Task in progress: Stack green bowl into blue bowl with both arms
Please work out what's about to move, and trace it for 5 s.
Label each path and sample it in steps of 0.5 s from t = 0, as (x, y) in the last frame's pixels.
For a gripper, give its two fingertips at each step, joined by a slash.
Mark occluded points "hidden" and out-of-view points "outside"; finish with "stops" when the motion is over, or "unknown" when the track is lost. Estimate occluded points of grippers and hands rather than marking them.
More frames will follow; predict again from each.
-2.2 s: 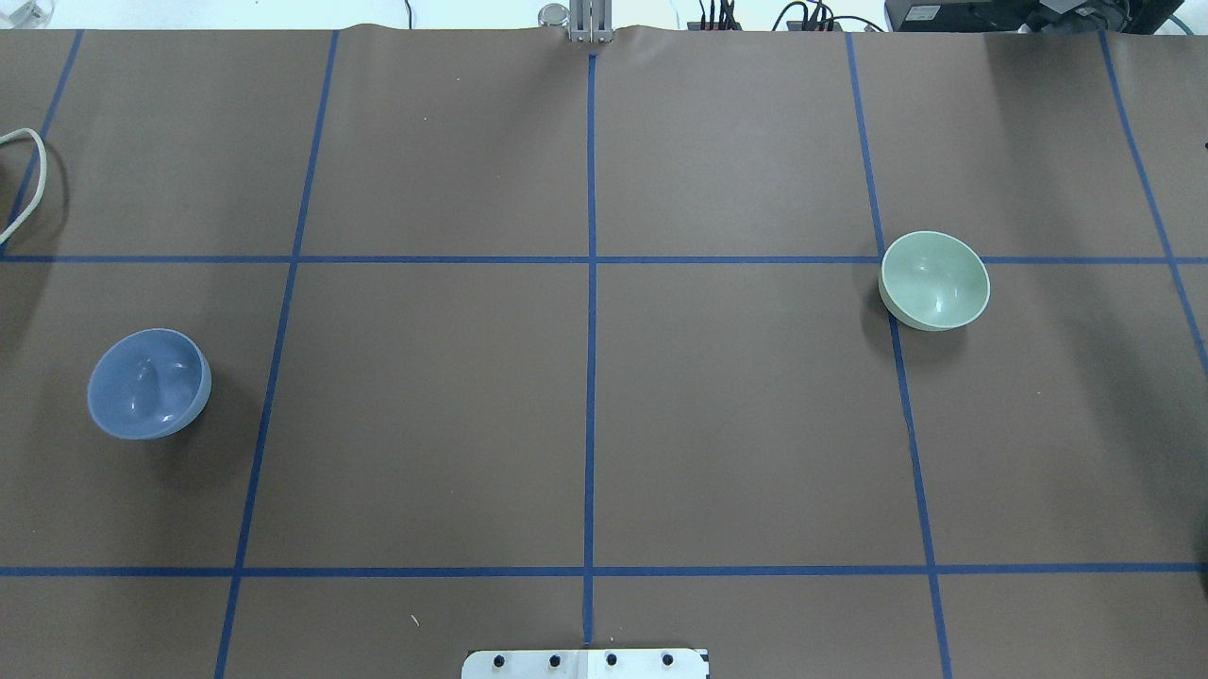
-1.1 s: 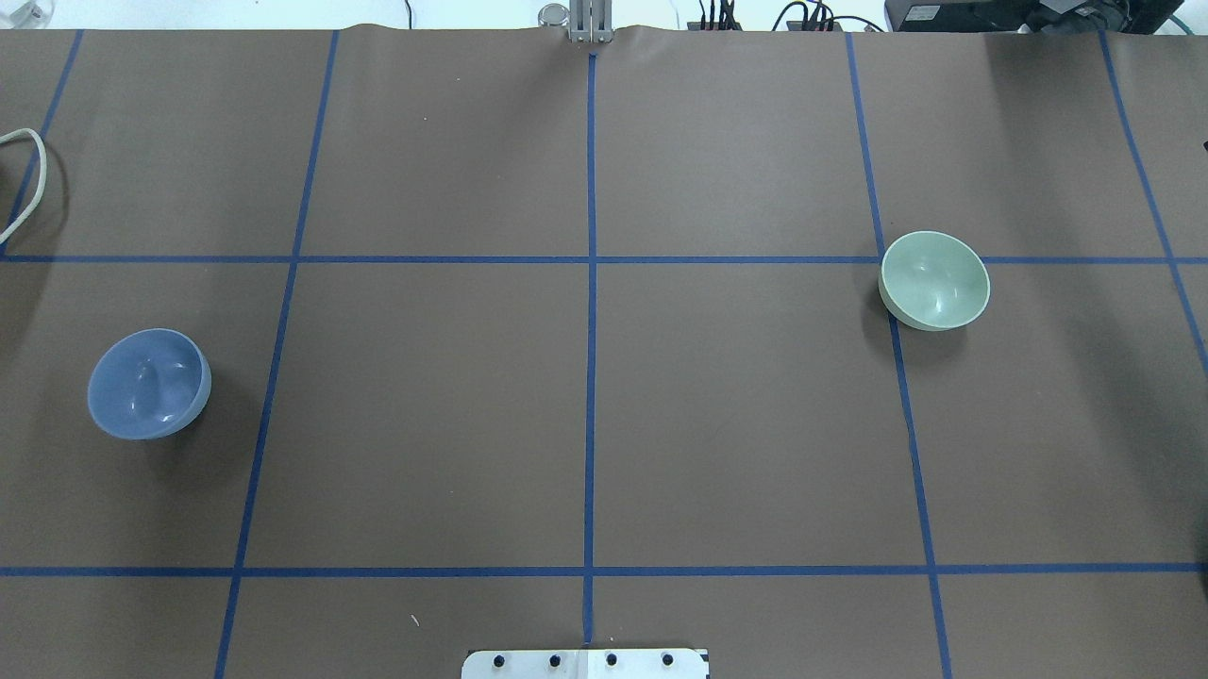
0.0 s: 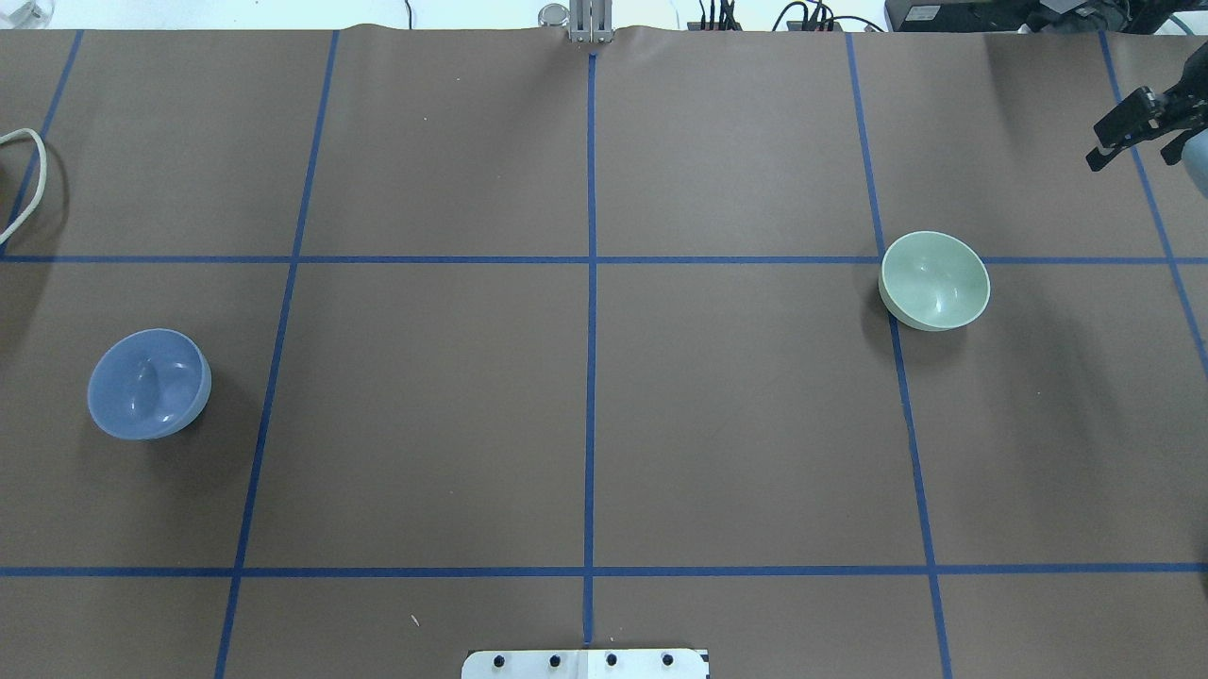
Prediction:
blue bowl: (149, 385) (149, 385) (149, 385) (149, 385) (149, 385) (149, 385) (149, 385) (151, 386) (162, 386) (173, 386) (188, 388)
green bowl: (934, 281) (934, 281) (934, 281) (934, 281) (934, 281) (934, 281) (934, 281) (934, 281) (926, 277) (916, 276) (907, 257)
robot's left gripper: outside outside outside/(14, 307) (32, 329)/(86, 338) (83, 355)/(137, 363) (90, 357)/(145, 366) (92, 357)/(146, 366) (103, 360)/(145, 367) (128, 372)/(140, 374) (141, 378)/(143, 379) (155, 382)/(157, 383)
robot's right gripper: (1095, 165)/(1164, 159) (1040, 184)/(1107, 177) (1023, 214)/(1089, 206) (990, 234)/(1054, 226) (977, 244)/(1041, 236) (964, 252)/(1024, 243) (952, 263)/(1010, 253) (947, 267)/(991, 261) (957, 270)/(963, 269) (951, 279)/(954, 278) (943, 263)/(946, 263)

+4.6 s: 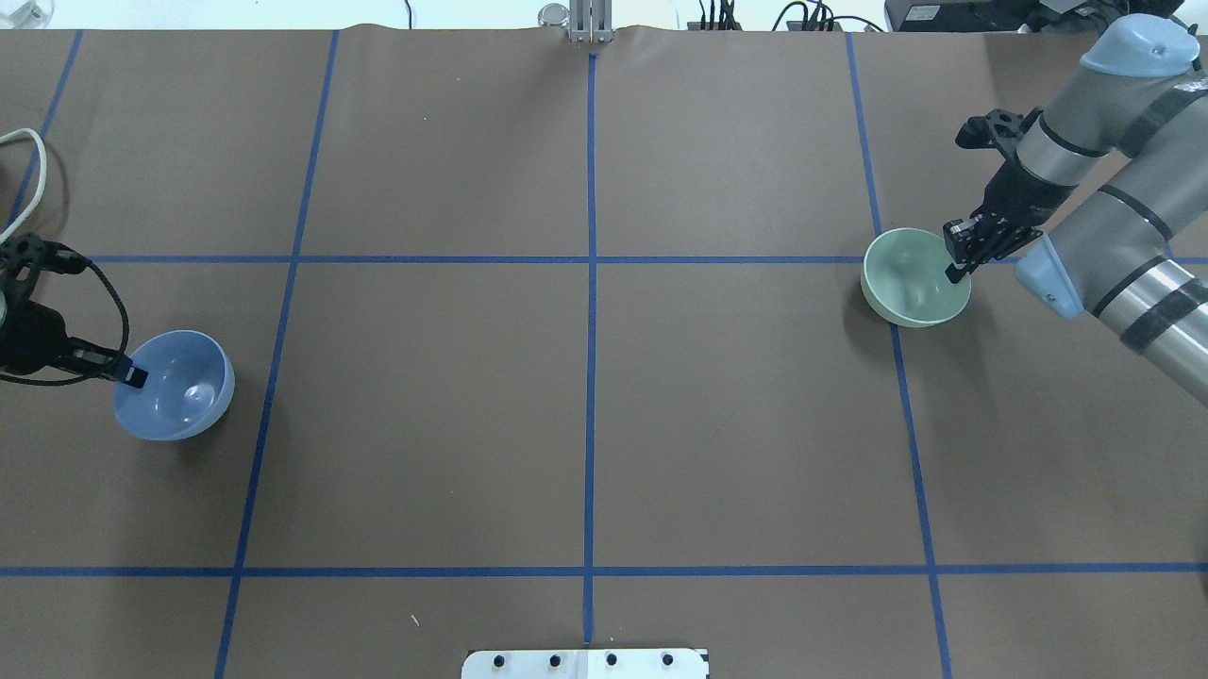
blue bowl: (174, 387) (191, 388) (310, 374) (440, 358) (557, 345) (575, 356) (587, 368) (589, 372) (589, 379) stops
green bowl: (915, 277) (905, 253) (868, 228) (827, 203) (790, 181) (786, 184) stops
robot's left gripper: (141, 378)/(143, 379) (159, 383)/(161, 383) (247, 334)/(249, 334) (404, 336)/(407, 336) (512, 347)/(515, 347) (536, 355)/(539, 355) (538, 369)/(541, 369) (539, 372)/(542, 372) (540, 373)/(543, 373) (519, 376)/(561, 378) (491, 375)/(556, 377)
robot's right gripper: (950, 279)/(953, 279) (941, 258)/(943, 258) (905, 219)/(908, 219) (853, 196)/(856, 196) (827, 194)/(830, 194) (820, 197)/(823, 197) stops

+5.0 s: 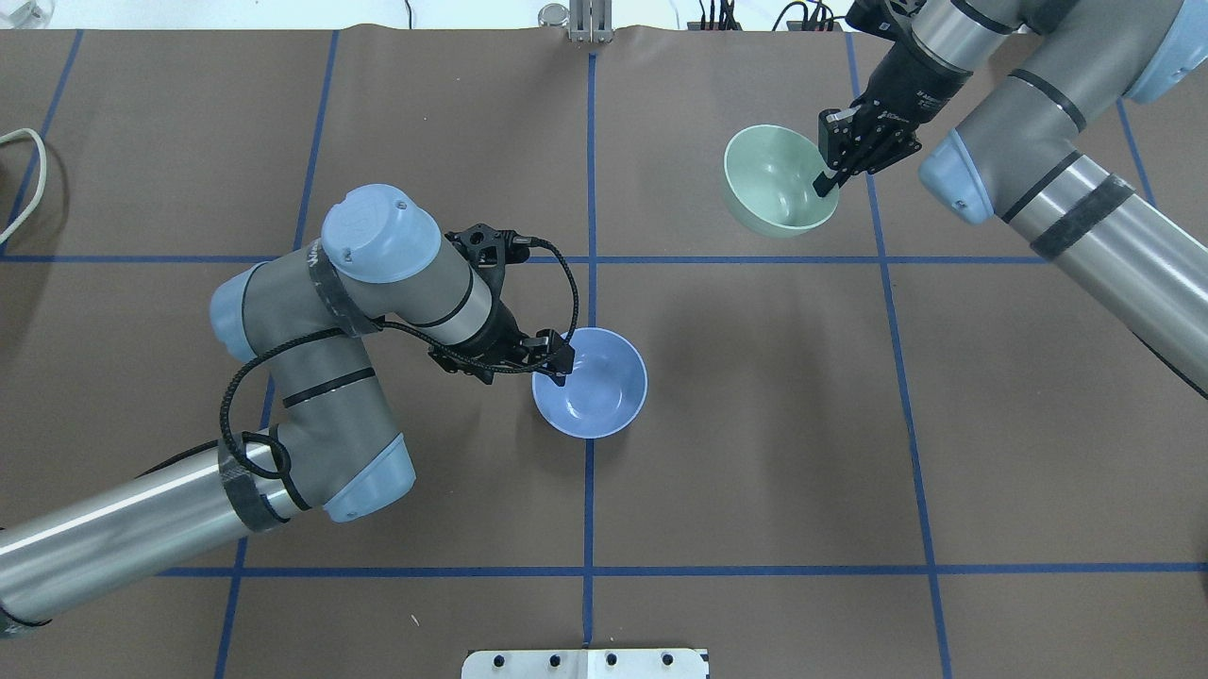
green bowl: (781, 181) (692, 225) (624, 270) (601, 317) (577, 364) (581, 370) (588, 364) (591, 360) (592, 362) (592, 368) (591, 379)
robot's left gripper: (492, 376)/(558, 378) (401, 317)/(466, 313) (203, 238)/(264, 237) (47, 202)/(107, 207) outside/(33, 177) outside outside stops
robot's right gripper: (816, 195)/(819, 195) (744, 227)/(747, 228) (661, 285)/(665, 285) (645, 335)/(649, 335) (628, 370)/(631, 370) (633, 378)/(637, 377) (638, 367)/(642, 367) (643, 360)/(646, 360) (639, 366)/(643, 365) (641, 367)/(647, 367) (622, 365)/(665, 363)

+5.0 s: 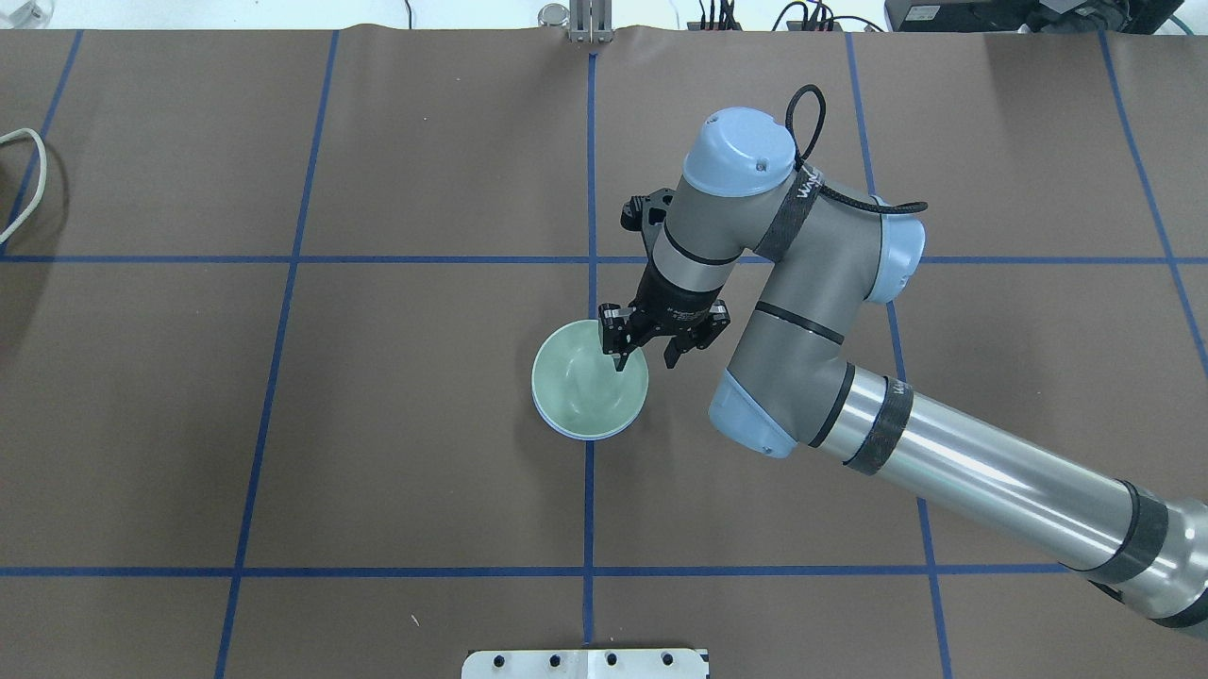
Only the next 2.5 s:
robot's right gripper: (622, 366)/(665, 363) (651, 292)/(721, 293) (874, 162)/(940, 165) (1072, 104)/(1141, 96) (1177, 104)/outside (1191, 118)/outside

